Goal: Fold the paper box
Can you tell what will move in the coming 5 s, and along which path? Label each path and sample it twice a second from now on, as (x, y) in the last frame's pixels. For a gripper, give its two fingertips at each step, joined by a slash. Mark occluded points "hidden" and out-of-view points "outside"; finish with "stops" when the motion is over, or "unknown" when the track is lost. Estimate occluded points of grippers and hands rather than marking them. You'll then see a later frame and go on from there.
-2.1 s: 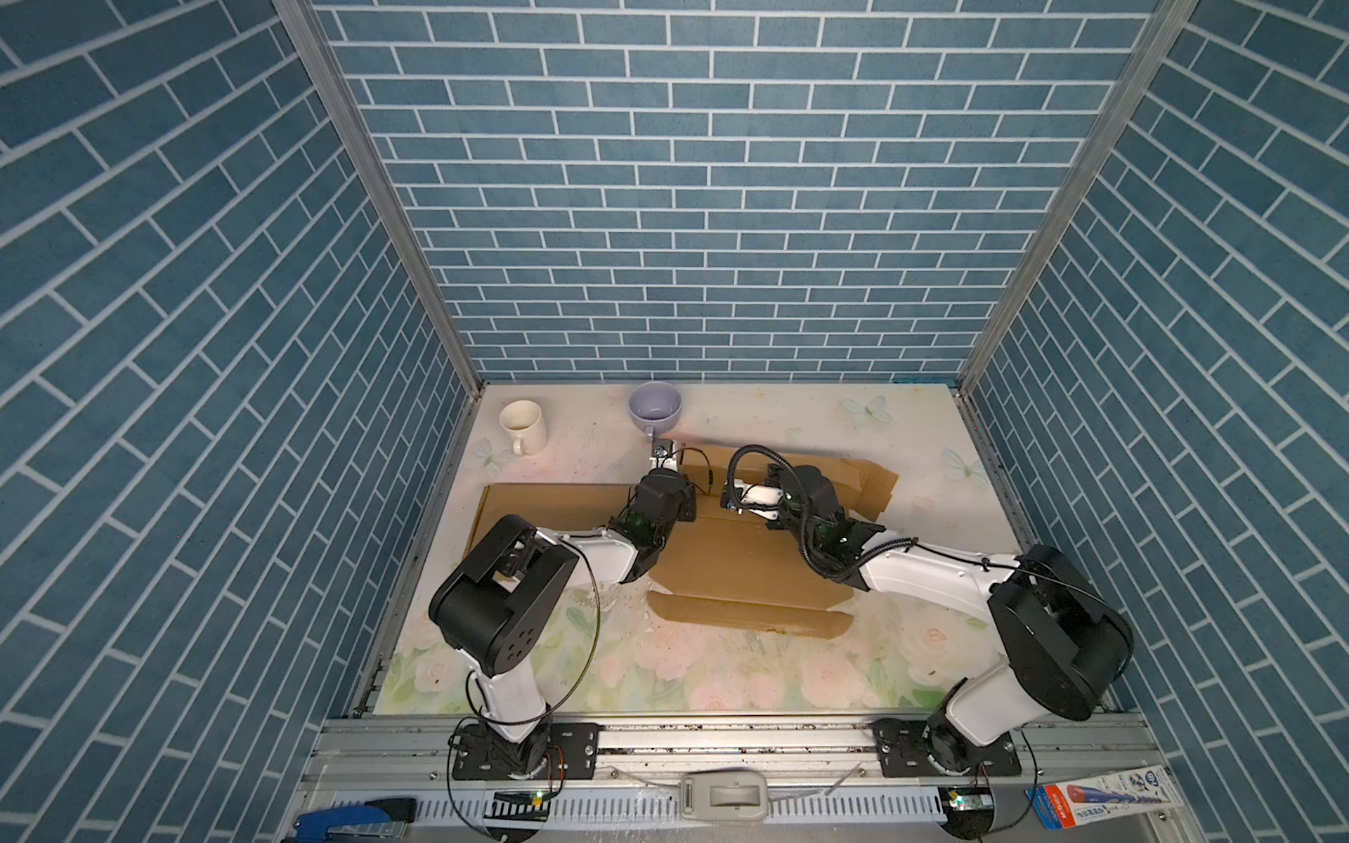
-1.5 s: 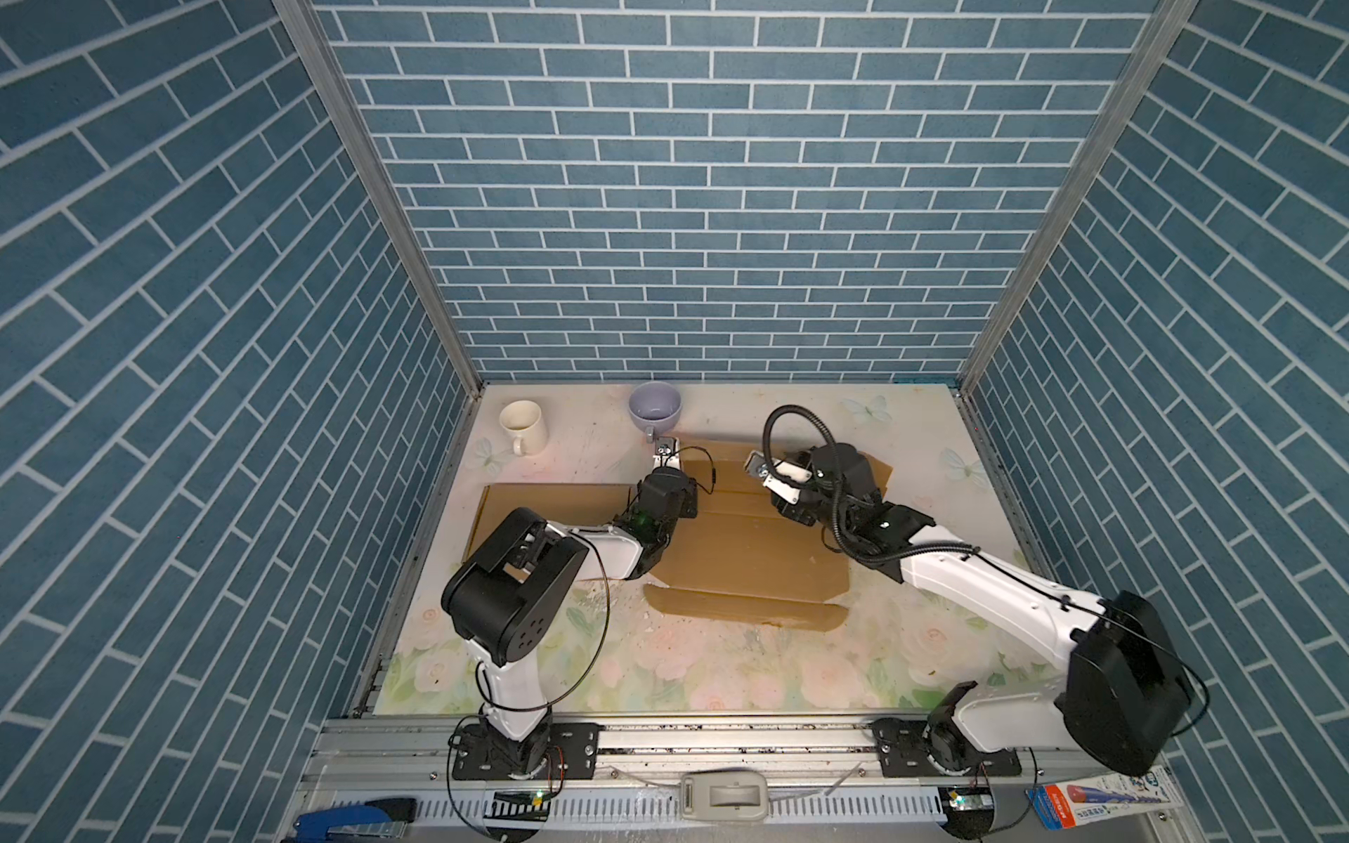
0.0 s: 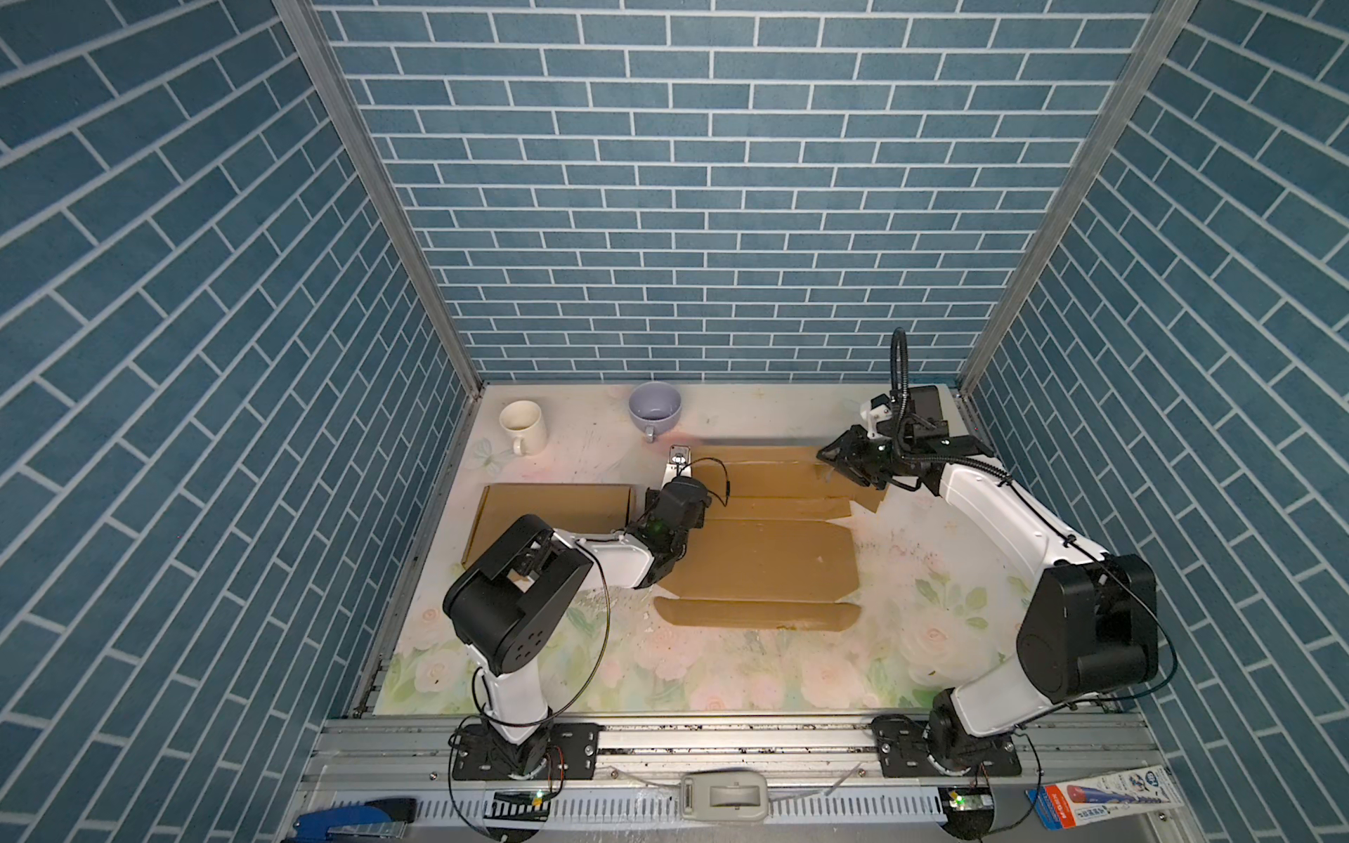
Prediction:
robot's right gripper: (820, 454)/(830, 462) (881, 485)/(882, 486) (867, 523)/(868, 523) (853, 511)/(854, 512) (821, 507)/(822, 507) (863, 489)/(863, 490) (874, 481)/(896, 485) (860, 480)/(861, 480) (854, 480)/(854, 480) (825, 506)/(826, 506) (830, 489)/(848, 488)

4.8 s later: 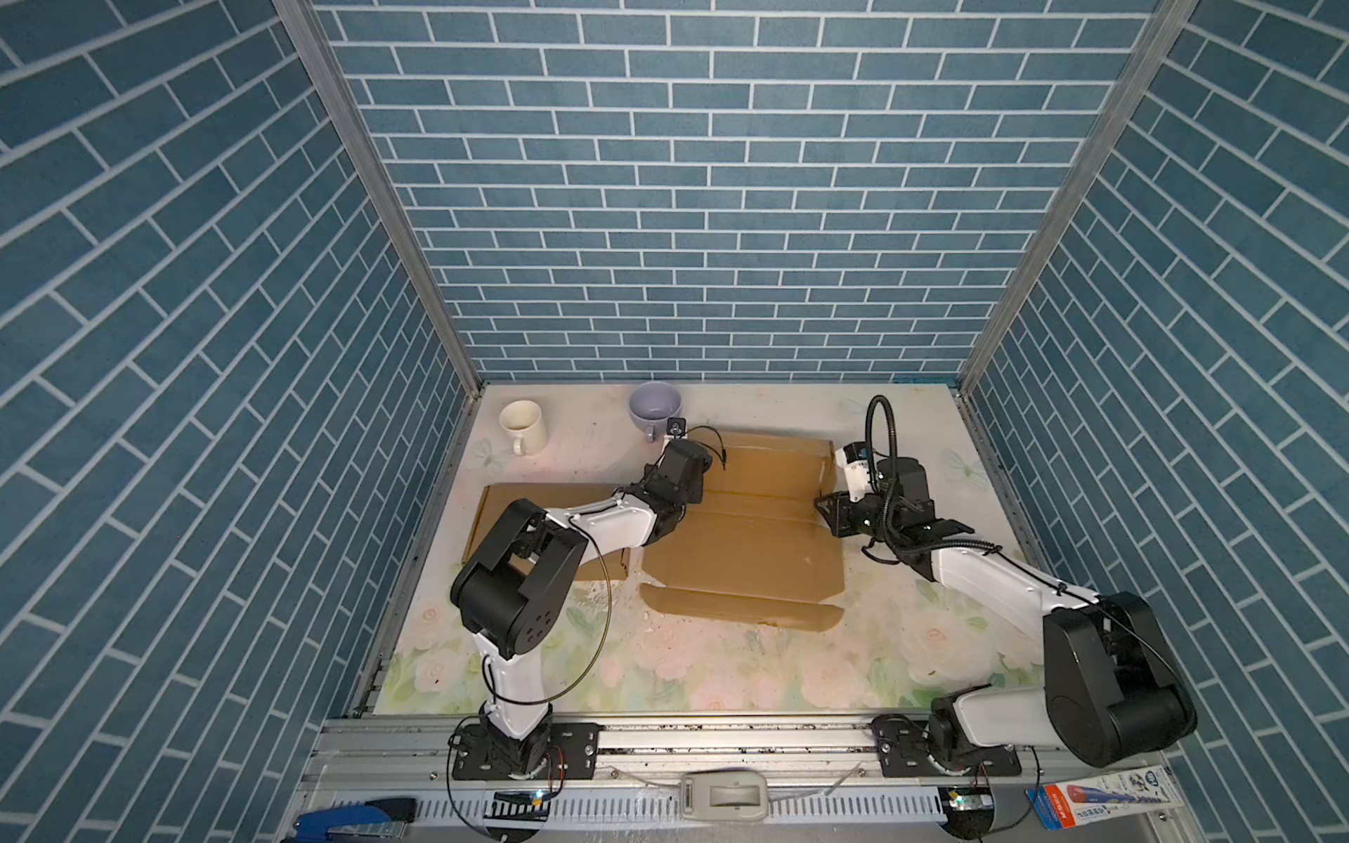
unfolded brown cardboard box: (748, 525) (753, 525) (755, 525) (750, 523) (749, 522) (752, 518) (755, 514) (756, 513) (758, 515) (763, 528) (776, 551)
robot's left gripper: (677, 468)/(679, 468) (677, 468)/(679, 468) (677, 468)/(679, 468) (676, 468)/(678, 468) (676, 468)/(678, 468) (677, 468)/(679, 468) (677, 468)/(679, 468) (677, 467)/(680, 468) (678, 468)/(680, 468) (680, 471)/(682, 472) (675, 497)/(689, 501)
robot's right gripper: (816, 501)/(825, 500) (871, 463)/(891, 466) (888, 460)/(902, 465) (844, 471)/(853, 470) (826, 496)/(840, 494) (811, 484)/(827, 481) (820, 461)/(824, 461) (823, 459)/(825, 459) (824, 461)/(825, 461) (829, 463)/(830, 463) (838, 497)/(839, 497)

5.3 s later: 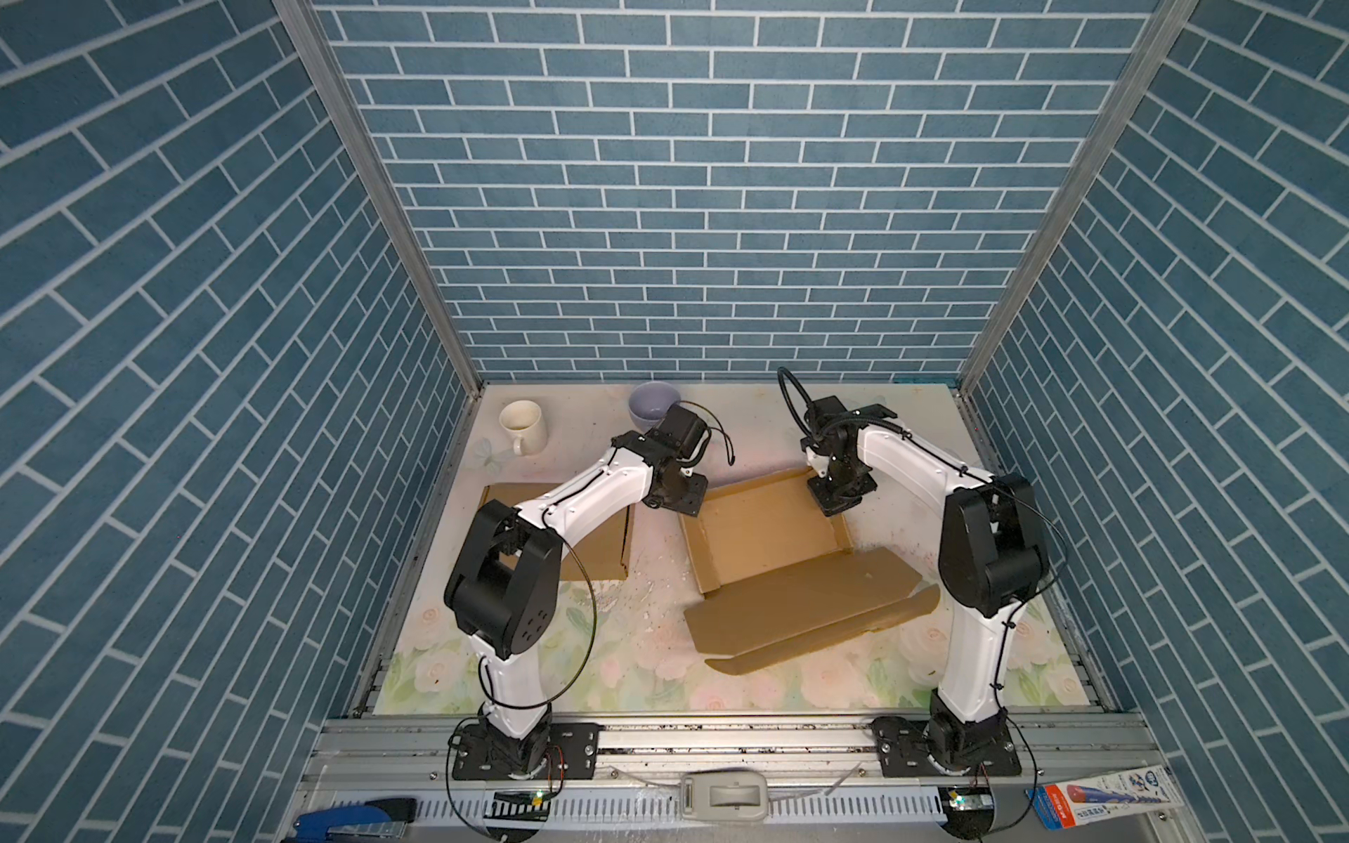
unfolded brown cardboard box: (793, 569) (790, 552) (788, 536) (787, 514) (795, 475) (807, 455) (808, 466) (809, 477) (811, 487) (806, 532) (798, 572)
robot's left gripper: (671, 495)/(698, 503) (711, 484)/(734, 496) (716, 499)/(726, 504) (716, 504)/(717, 504) (713, 506)/(714, 505) (729, 506)/(730, 505) (742, 511)/(743, 510) (740, 514)/(740, 513) (715, 516)/(716, 515) (712, 470)/(713, 470) (715, 491)/(715, 492)
robot's right gripper: (835, 510)/(836, 510) (818, 503)/(825, 499) (808, 503)/(826, 492) (819, 450)/(843, 443) (861, 391)/(892, 393) (874, 431)/(907, 440) (861, 510)/(889, 532) (852, 537)/(875, 570) (868, 514)/(905, 534) (867, 481)/(906, 490) (850, 472)/(889, 471)

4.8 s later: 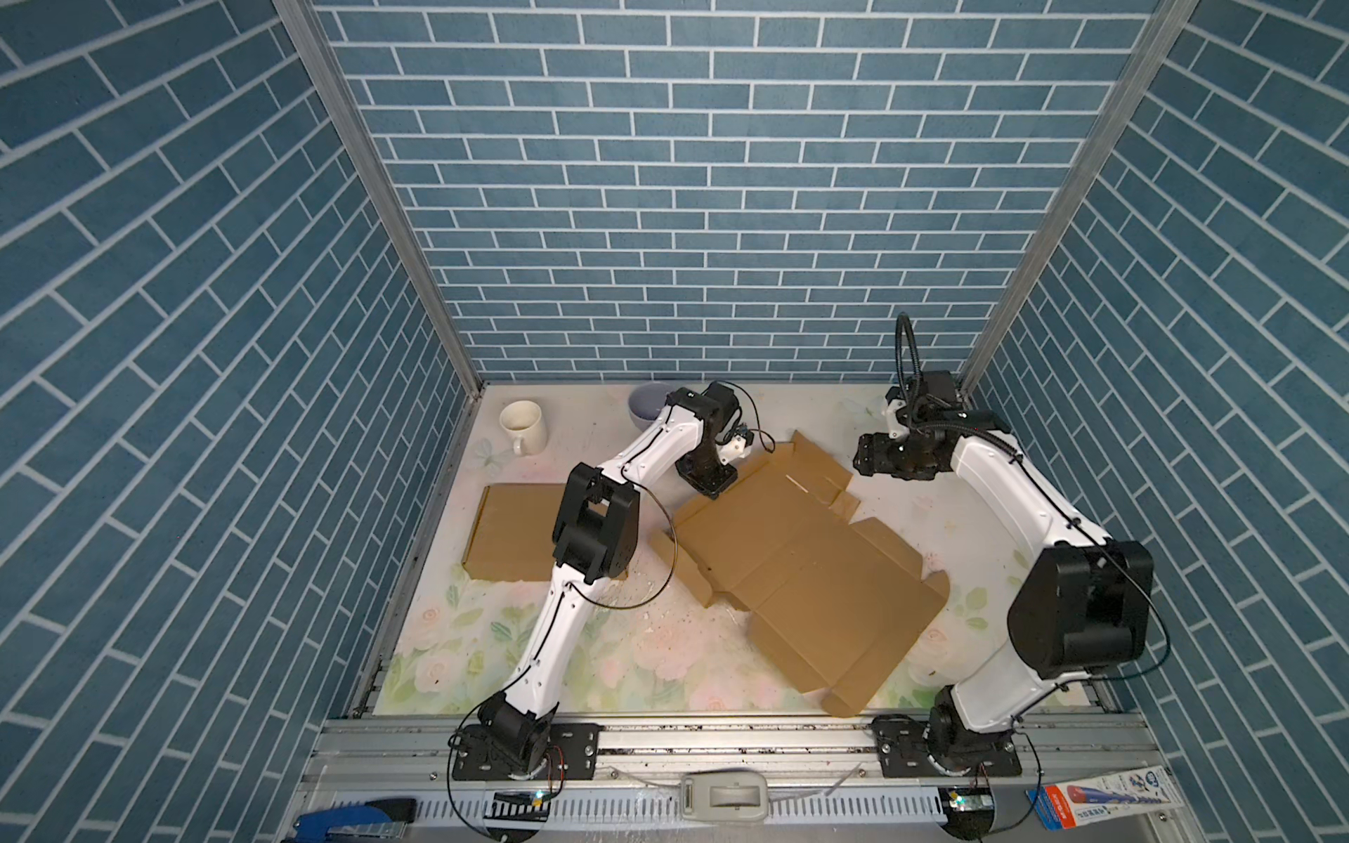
unfolded brown cardboard box: (801, 569) (793, 577) (793, 582) (793, 577) (794, 558) (801, 561) (808, 570) (812, 573) (797, 572) (774, 571) (780, 539)
robot's left gripper: (714, 496)/(715, 497) (719, 487)/(720, 488) (725, 488)/(725, 489) (728, 480)/(728, 481) (738, 445)/(743, 452) (679, 432)/(705, 442) (646, 496)/(676, 497) (614, 480)/(652, 477) (619, 486)/(652, 482) (624, 486)/(657, 483) (623, 455)/(657, 458)
robot's right gripper: (856, 464)/(895, 467) (842, 474)/(877, 473) (838, 475)/(867, 472) (853, 473)/(854, 473) (870, 457)/(871, 456) (880, 488)/(900, 485) (806, 476)/(830, 452) (774, 468)/(786, 440) (772, 484)/(777, 463) (782, 470)/(783, 468) (781, 437)/(781, 436)

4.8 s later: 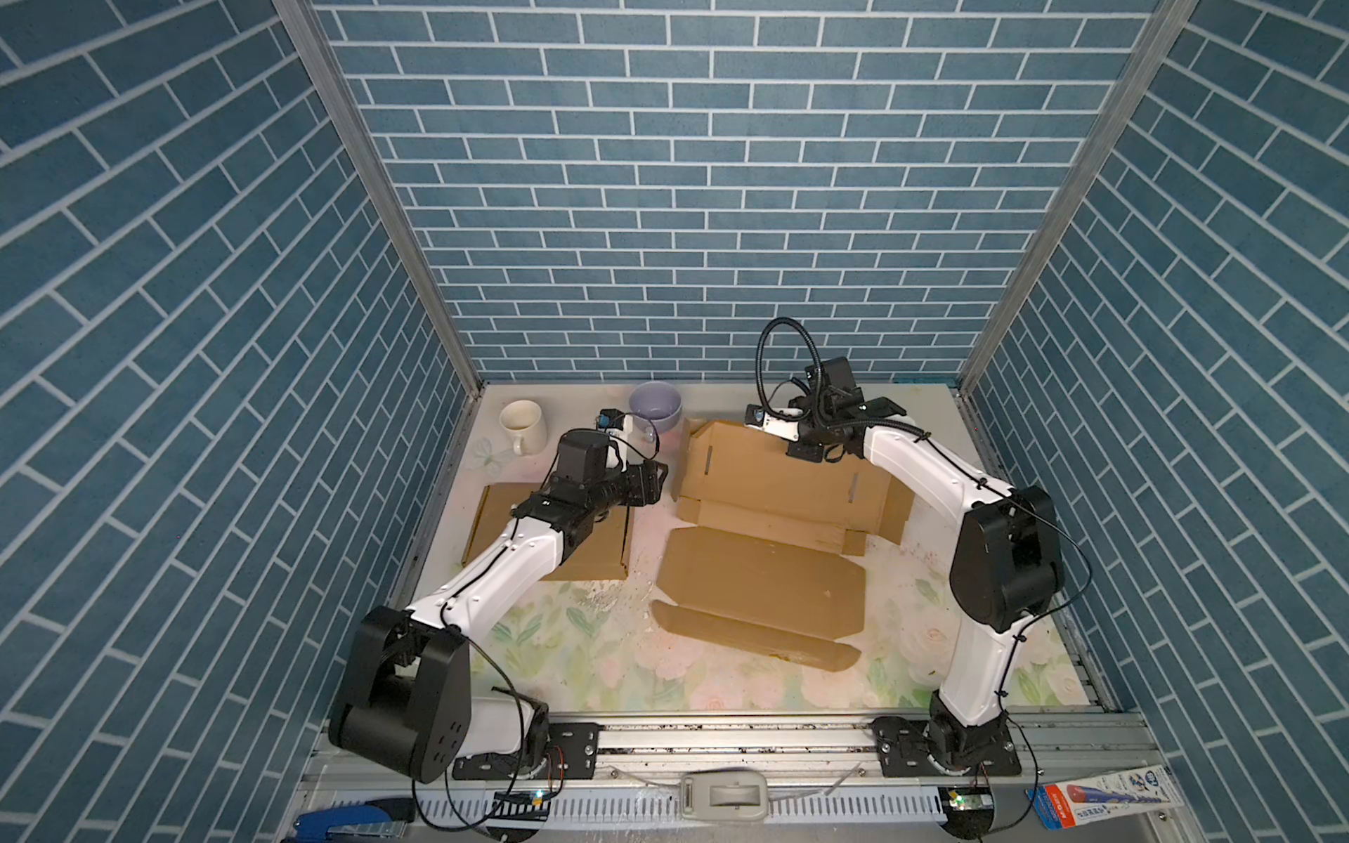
robot's left gripper: (632, 468)/(666, 469) (623, 448)/(653, 448) (628, 440)/(657, 439) (636, 432)/(661, 430) (664, 446)/(687, 448) (668, 461)/(695, 468) (646, 474)/(673, 482) (648, 482)/(675, 489) (655, 476)/(680, 484) (681, 482)/(704, 492) (654, 460)/(676, 468)

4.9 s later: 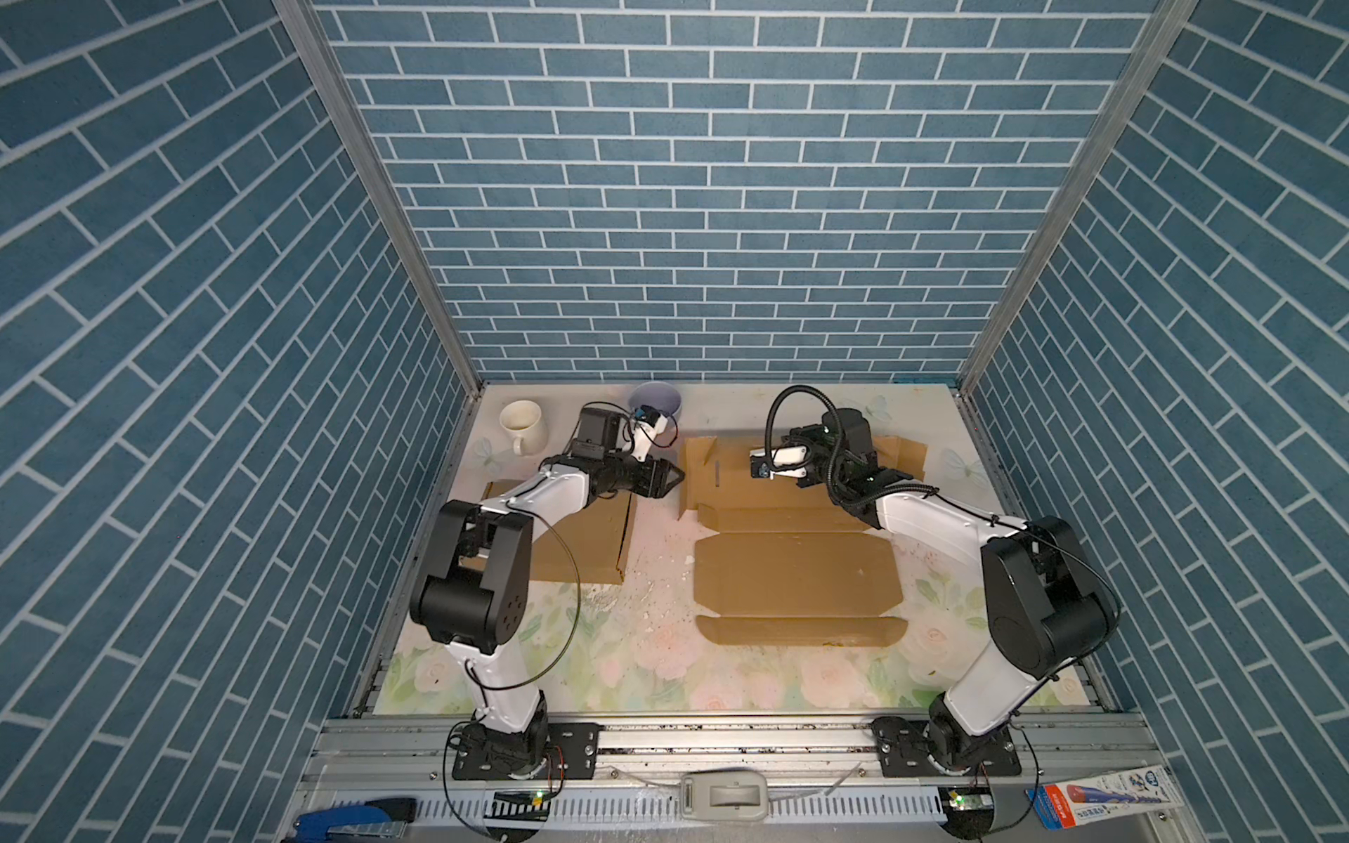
unfolded brown cardboard box: (799, 533) (800, 532) (802, 528) (802, 525) (800, 523) (794, 518) (786, 514) (779, 518) (764, 536) (772, 551) (778, 558)
robot's left gripper: (662, 469)/(684, 477) (646, 464)/(670, 470) (674, 471)/(698, 479) (693, 489)/(720, 496) (696, 485)/(719, 492) (692, 474)/(714, 480) (690, 458)/(715, 465) (701, 456)/(709, 458) (701, 461)/(704, 462) (701, 472)/(705, 473) (709, 481)/(715, 483)
robot's right gripper: (784, 439)/(784, 438) (784, 438)/(784, 437) (785, 435)/(785, 434) (786, 434)/(786, 433) (785, 434)/(785, 433) (781, 434)/(781, 432) (778, 436)/(778, 435) (775, 445)/(776, 435) (772, 477)/(780, 450) (762, 439)/(781, 424) (747, 439)/(772, 437)

